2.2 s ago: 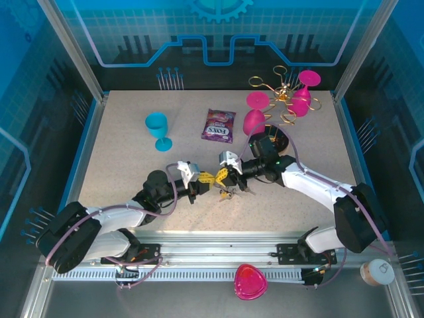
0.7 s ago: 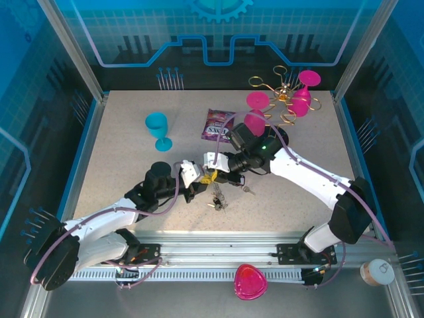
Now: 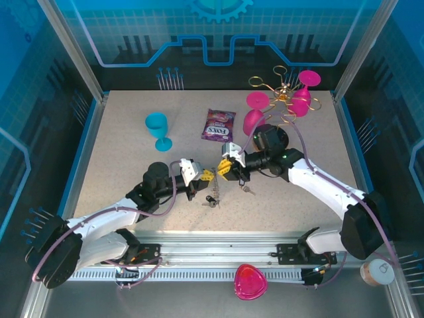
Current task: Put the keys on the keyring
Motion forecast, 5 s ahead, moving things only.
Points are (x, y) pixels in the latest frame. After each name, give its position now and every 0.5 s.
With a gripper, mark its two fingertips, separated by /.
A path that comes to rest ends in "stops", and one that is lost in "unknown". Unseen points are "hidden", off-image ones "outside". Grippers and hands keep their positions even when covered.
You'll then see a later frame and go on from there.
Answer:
key with yellow tag: (219, 172) (216, 176) (211, 190) (217, 195) (214, 195) (213, 193) (212, 191) stops
robot's right gripper: (219, 174)/(219, 170) (216, 176)/(216, 174) (216, 176)/(216, 176) (216, 179)/(215, 179) (225, 166)/(227, 158) (242, 169)/(247, 168) (241, 187)/(247, 186) (238, 187)/(245, 185) (240, 185)/(244, 184) (242, 185)/(242, 185) (240, 183)/(240, 183)

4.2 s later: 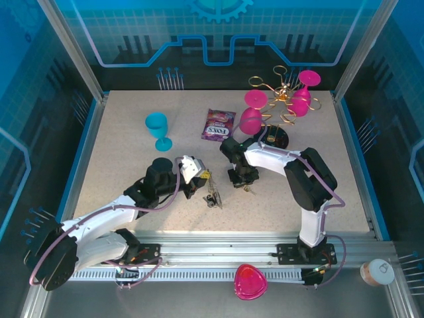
key with black tag: (245, 185) (245, 187) (244, 188) (243, 189) (242, 189) (242, 189) (243, 189) (243, 189) (231, 181) (218, 181) (214, 180)
robot's right gripper: (241, 186)/(244, 185) (241, 184)/(241, 184) (238, 188)/(238, 188) (236, 191)/(238, 190) (236, 191)/(238, 190) (235, 191)/(237, 190) (235, 192)/(237, 191) (236, 191)/(237, 191) (230, 174)/(230, 174) (220, 176)/(220, 176) (217, 176)/(217, 176)

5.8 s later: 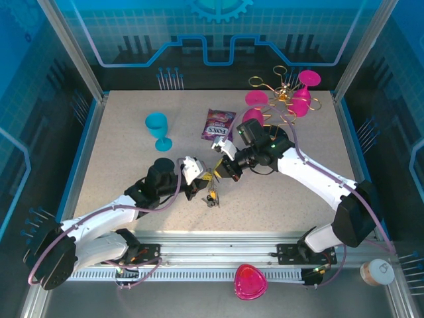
key with black tag: (215, 176) (215, 176) (213, 176) (213, 174) (212, 174) (213, 173) (214, 171) (214, 169) (215, 167) (222, 167) (225, 170)
robot's right gripper: (215, 172)/(215, 172) (217, 173)/(217, 173) (214, 174)/(214, 173) (215, 173)/(215, 173) (212, 172)/(212, 171) (213, 171)/(214, 171) (214, 169)/(215, 169) (215, 168)/(215, 168) (216, 162)/(216, 162) (226, 163)/(226, 163) (227, 168)/(227, 168)

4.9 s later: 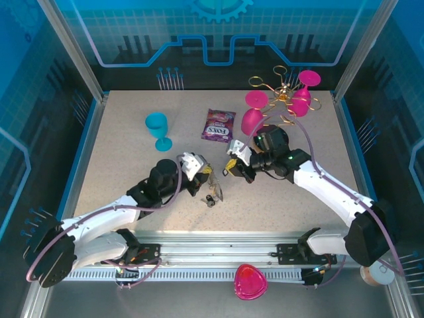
large metal keyring: (215, 184) (218, 185) (217, 186) (216, 187) (216, 187) (216, 187) (216, 186) (214, 183) (212, 179) (219, 173) (219, 171)
key with yellow tag: (212, 186) (217, 187) (217, 188) (216, 190) (216, 190) (216, 189) (216, 188) (214, 186) (207, 180) (217, 175) (217, 177)
key with black tag: (209, 201) (209, 201) (209, 201) (209, 201) (209, 201) (209, 201) (209, 201) (209, 201) (205, 197) (216, 189) (219, 187)
key with black tag: (226, 171) (222, 168) (219, 168) (217, 169) (215, 170) (215, 170) (214, 170) (213, 169) (212, 166) (217, 164) (219, 162)
robot's left gripper: (210, 170)/(211, 170) (210, 172)/(210, 172) (210, 170)/(210, 170) (211, 170)/(211, 170) (211, 171)/(211, 171) (211, 170)/(211, 170) (211, 169)/(211, 169) (209, 167)/(209, 167) (208, 160)/(209, 160) (213, 153)/(213, 153) (216, 157)/(216, 157)
robot's right gripper: (227, 169)/(227, 168) (223, 164)/(223, 163) (217, 168)/(217, 167) (216, 166)/(216, 165) (215, 165)/(215, 165) (214, 166)/(214, 166) (213, 168)/(213, 167) (213, 169)/(213, 169) (211, 172)/(211, 165) (225, 159)/(226, 152) (224, 150)/(226, 146)

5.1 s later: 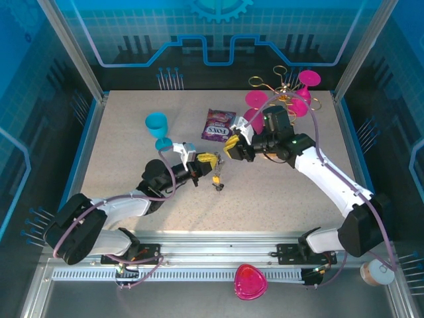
large metal keyring: (218, 171) (218, 174) (217, 175) (216, 175) (217, 175) (219, 176) (217, 182) (217, 181) (217, 179) stops
key with yellow tag: (216, 178) (216, 179) (216, 180) (215, 180) (215, 181) (215, 184) (214, 188) (214, 187) (213, 184) (212, 182) (210, 181)
key with black tag: (219, 187) (219, 189) (219, 191) (219, 191) (220, 191) (221, 191) (221, 195) (219, 196) (217, 195) (211, 195) (204, 194)
key with black tag: (219, 162) (219, 166) (218, 167) (218, 166) (219, 168) (221, 172) (218, 174) (218, 174) (220, 172) (219, 171) (218, 170)
robot's left gripper: (216, 157)/(216, 158) (216, 158)/(216, 158) (216, 158)/(216, 158) (216, 158)/(216, 159) (212, 156)/(215, 160) (210, 158)/(213, 165) (214, 166)/(216, 170) (215, 170)/(215, 170) (216, 166)/(216, 166) stops
robot's right gripper: (225, 150)/(226, 145) (223, 160)/(225, 153) (220, 161)/(221, 157) (218, 161)/(218, 158) (219, 162)/(219, 161) (219, 164)/(219, 164) (217, 167)/(217, 167) (217, 168)/(217, 163) (223, 165)/(223, 159) (221, 167)/(222, 166) (220, 171)/(221, 169)

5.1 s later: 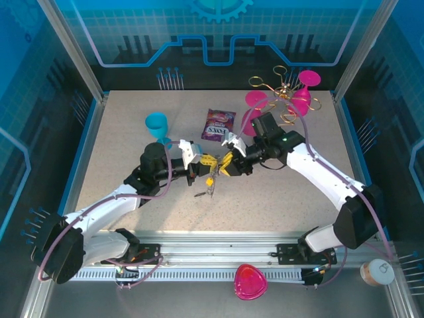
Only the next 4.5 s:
key with yellow tag: (209, 180) (212, 180) (214, 179) (216, 182) (214, 183) (213, 180) (215, 177) stops
key with black tag: (203, 193) (214, 193) (226, 192) (221, 197) (210, 202) (210, 201) (220, 197) stops
robot's right gripper: (221, 170)/(222, 166) (222, 161)/(222, 155) (219, 161)/(219, 159) (219, 163)/(219, 163) (219, 166)/(219, 166) (223, 164)/(223, 157) (225, 165)/(226, 158) (223, 159)/(224, 154) (221, 158)/(222, 154) (222, 158)/(222, 158)

